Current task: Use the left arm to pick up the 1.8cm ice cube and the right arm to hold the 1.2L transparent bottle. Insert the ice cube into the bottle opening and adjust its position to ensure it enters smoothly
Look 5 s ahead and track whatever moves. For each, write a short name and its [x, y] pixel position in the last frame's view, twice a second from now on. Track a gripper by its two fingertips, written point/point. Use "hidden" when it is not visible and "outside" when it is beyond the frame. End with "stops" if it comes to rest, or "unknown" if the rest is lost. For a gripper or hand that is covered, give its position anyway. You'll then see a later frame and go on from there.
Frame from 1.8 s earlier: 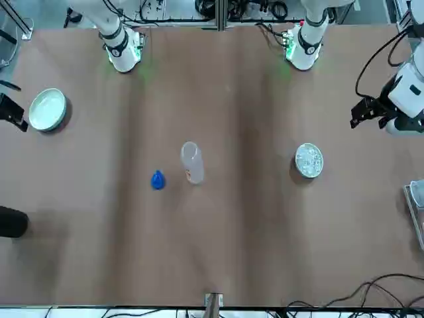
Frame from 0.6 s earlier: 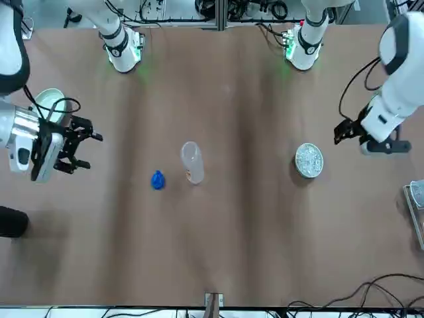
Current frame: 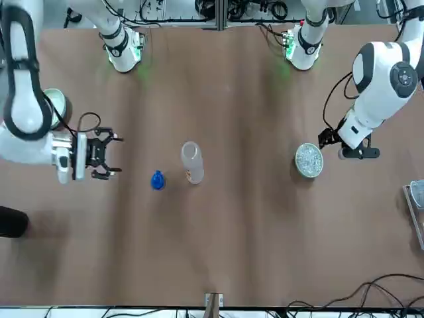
left gripper: [123, 140]/[121, 170] [144, 150]/[145, 178] [164, 150]/[165, 177] [174, 154]/[173, 180] [182, 152]/[180, 178] [184, 151]/[184, 177] [185, 150]/[189, 175] stops
right gripper: [321, 147]/[343, 147] [313, 148]/[333, 148] [309, 152]/[327, 152] [306, 154]/[323, 154] [303, 154]/[320, 154] [302, 154]/[319, 154] [302, 155]/[318, 155] [301, 156]/[316, 156] [302, 157]/[314, 157] stops

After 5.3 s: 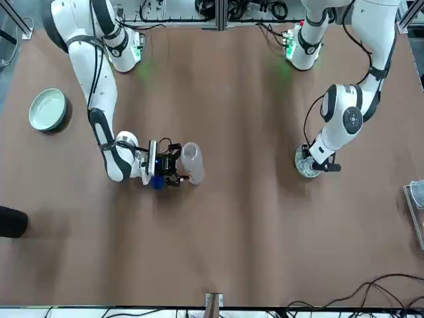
small ice cube: [307, 158] [308, 160] [310, 161] [313, 163] [316, 166] [307, 166] [292, 162] [270, 157] [248, 152] [227, 147] hidden
right gripper: [304, 158]/[311, 158] [306, 160]/[312, 160] [307, 161]/[313, 161] [310, 163]/[316, 163] [313, 166]/[319, 166] [303, 166]/[310, 166] [288, 163]/[296, 162] [266, 157]/[274, 157] [243, 153]/[252, 151] [213, 146]/[222, 144] [194, 144]/[202, 141]

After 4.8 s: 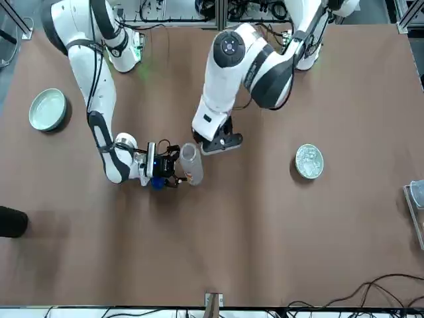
left gripper: [184, 154]/[187, 179] [184, 154]/[187, 179] [184, 153]/[188, 178] [184, 153]/[189, 177] [185, 153]/[189, 177] [185, 152]/[189, 177] [185, 152]/[189, 177] [185, 151]/[189, 177] [180, 155]/[180, 180] [160, 160]/[161, 186] [140, 164]/[143, 191]
right gripper: [199, 144]/[207, 142] [187, 144]/[195, 141] [184, 145]/[191, 143] [181, 146]/[189, 144] [181, 146]/[188, 144] [180, 146]/[188, 144] [175, 146]/[195, 142] [173, 146]/[197, 141] [185, 150]/[211, 146] [222, 150]/[250, 147] [259, 150]/[290, 148]

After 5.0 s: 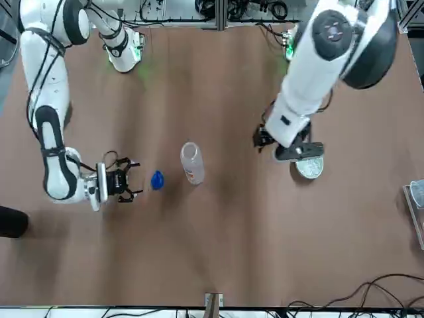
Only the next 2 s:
left gripper: [140, 164]/[143, 191] [107, 152]/[107, 183] [83, 142]/[71, 171] [51, 135]/[25, 146] [32, 133]/[3, 137]
right gripper: [259, 150]/[290, 148] [295, 140]/[328, 139] [323, 133]/[355, 133] [350, 133]/[381, 134] [364, 133]/[394, 133]

